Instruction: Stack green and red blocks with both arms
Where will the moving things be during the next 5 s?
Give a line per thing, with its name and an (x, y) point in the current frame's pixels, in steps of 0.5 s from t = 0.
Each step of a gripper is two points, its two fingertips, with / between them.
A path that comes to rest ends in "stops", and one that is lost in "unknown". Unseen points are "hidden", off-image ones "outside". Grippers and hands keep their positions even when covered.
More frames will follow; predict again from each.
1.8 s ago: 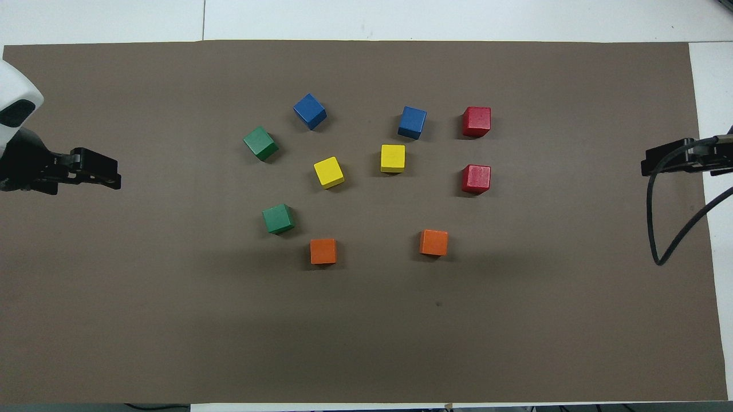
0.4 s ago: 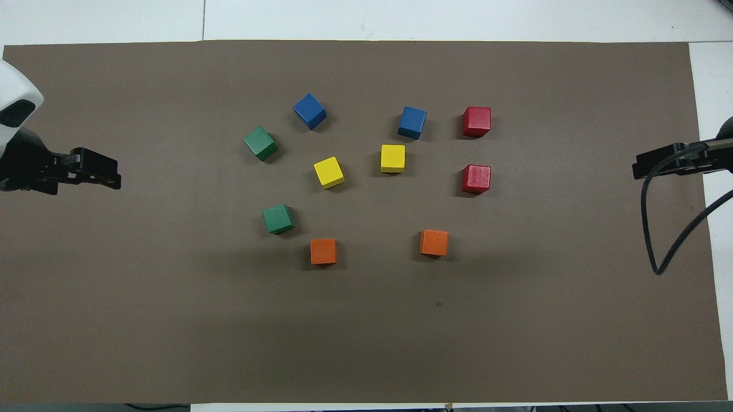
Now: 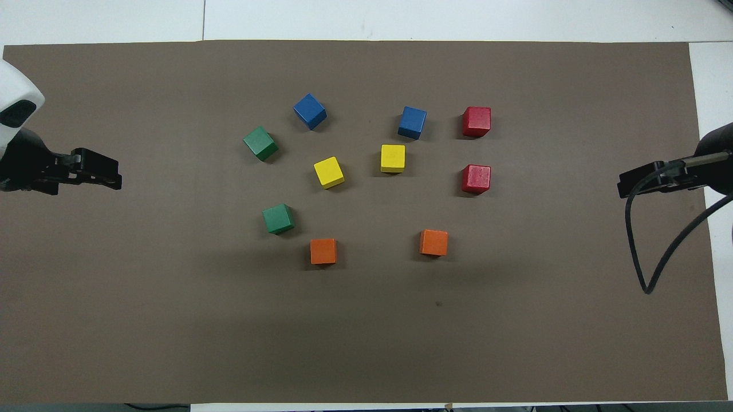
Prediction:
green block: (277, 219) (277, 219) (277, 219) (277, 219) (277, 219) (277, 219) (278, 219) (254, 207) (186, 187) (143, 183) (145, 186)
red block: (476, 179) (476, 179) (476, 179) (476, 179) (476, 179) (476, 179) (476, 179) (476, 179) (493, 176) (546, 176) (569, 186)
robot's left gripper: (115, 181)/(55, 187) (123, 171)/(64, 178) (226, 174)/(176, 186) (273, 178)/(229, 191) (285, 196)/(245, 210) (292, 199)/(254, 214) (296, 204)/(259, 221) (291, 210)/(269, 219) (181, 179)/(156, 181) (156, 180)/(132, 182) (157, 183)/(134, 187)
robot's right gripper: (688, 182)/(625, 190) (640, 188)/(580, 183) (561, 177)/(513, 171) (527, 176)/(483, 169) (506, 175)/(465, 169) (497, 175)/(458, 168) (496, 176)/(457, 170) (487, 178)/(463, 174) (490, 179)/(467, 175) (568, 171)/(543, 171) (582, 183)/(559, 184)

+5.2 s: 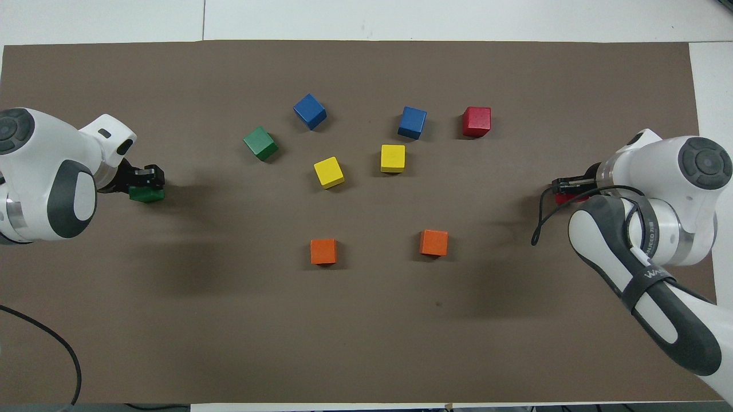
green block: (261, 143) (261, 143) (261, 143) (261, 143) (261, 144) (261, 145) (228, 152) (148, 168) (128, 177) stops
robot's left gripper: (157, 183)/(130, 188) (157, 167)/(115, 174) (213, 117)/(171, 135) (270, 113)/(235, 133) (270, 127)/(237, 149) (272, 128)/(243, 150) (254, 137)/(234, 149) (164, 156)/(136, 158) (137, 174)/(112, 173) stops
robot's right gripper: (581, 187)/(557, 188) (582, 189)/(559, 190) (594, 187)/(554, 189) (572, 166)/(528, 164) (529, 140)/(486, 134) (511, 124)/(470, 118) (505, 114)/(465, 109) (498, 115)/(458, 110) (495, 110)/(456, 105) (491, 118)/(456, 113) (484, 118)/(462, 115)

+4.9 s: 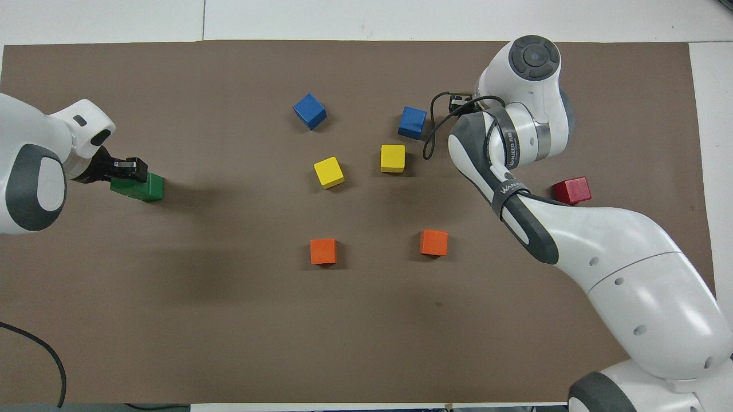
red block: hidden hidden (578, 162) (589, 187) stops
robot's left gripper: (141, 176)/(116, 177) (142, 176)/(117, 177) (143, 176)/(118, 177) (147, 176)/(109, 178) (127, 173)/(79, 175) (80, 192)/(22, 194) (92, 190)/(32, 190) (98, 185)/(39, 185) (96, 188)/(37, 189) (95, 188)/(37, 189) (95, 183)/(34, 182)
robot's right gripper: (484, 118)/(462, 115) (515, 125)/(491, 124) (587, 153)/(561, 157) (603, 178)/(578, 183) (597, 177)/(572, 182) (594, 177)/(570, 183) (591, 180)/(566, 185) (593, 179)/(569, 184) (591, 179)/(567, 183) (600, 177)/(562, 184) (642, 161)/(593, 167)

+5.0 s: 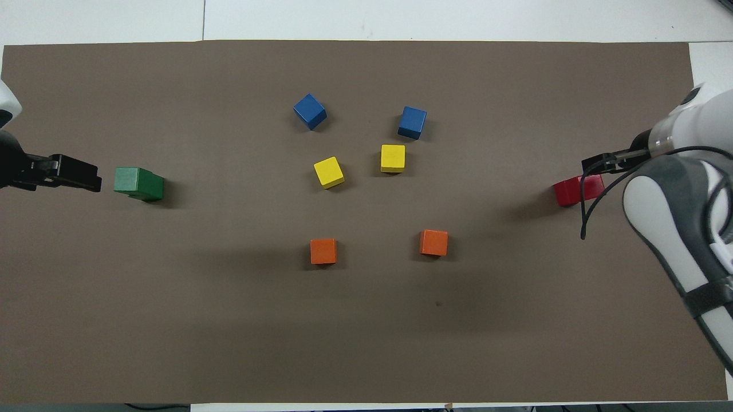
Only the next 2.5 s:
robot's right gripper: (635, 163)/(588, 170) (704, 169)/(643, 176) (720, 202)/(656, 210) (711, 211)/(649, 219) (715, 208)/(652, 215) (720, 206)/(656, 213)

